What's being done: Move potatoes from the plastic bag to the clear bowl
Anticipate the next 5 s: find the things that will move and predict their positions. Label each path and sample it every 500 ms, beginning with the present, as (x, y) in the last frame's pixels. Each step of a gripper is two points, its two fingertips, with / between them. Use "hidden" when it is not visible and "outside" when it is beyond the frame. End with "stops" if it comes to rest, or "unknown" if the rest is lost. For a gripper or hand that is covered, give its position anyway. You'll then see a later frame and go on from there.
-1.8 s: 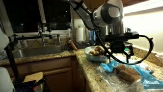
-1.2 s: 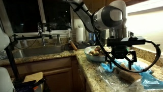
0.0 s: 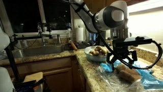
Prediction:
gripper: (130, 68)/(114, 70) (130, 71)/(114, 72) (132, 69)/(118, 71) (132, 69)/(118, 71) (131, 69)/(118, 71) (132, 68)/(119, 72) (132, 68)/(120, 71) (133, 68)/(121, 72) (134, 69)/(122, 73) (135, 68)/(124, 72) (136, 67)/(125, 71)

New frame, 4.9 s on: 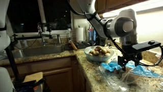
gripper: (136, 67)/(125, 71) (136, 67)/(125, 71) (135, 68)/(124, 71) (135, 69)/(123, 72) (134, 70)/(122, 72) (133, 70)/(121, 72) (132, 72)/(120, 74) stops

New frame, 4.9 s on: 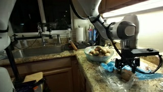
long brown potato: (127, 76) (127, 76) (127, 76) (127, 76) (128, 75) (127, 72) (126, 68) (125, 63) (123, 59) (122, 55) (120, 51)
gripper: (133, 73)/(120, 74) (133, 74)/(121, 75) (133, 74)/(121, 75) (132, 75)/(124, 76) (132, 75)/(125, 75) (132, 70)/(125, 71) (130, 67)/(122, 68) (128, 62)/(121, 63) (128, 55)/(120, 57) (127, 51)/(120, 53) (124, 49)/(117, 52)

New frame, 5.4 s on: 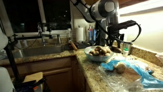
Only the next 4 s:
long brown potato: (116, 50) (109, 49) (106, 50) (104, 51) (103, 51) (103, 52) (102, 53) stops
gripper: (119, 48)/(113, 50) (112, 48)/(107, 50) (109, 49)/(104, 50) (105, 49)/(101, 51) (105, 49)/(101, 51) (105, 51)/(101, 52) (105, 51)/(100, 53) (108, 50)/(101, 53) (112, 51)/(104, 54)

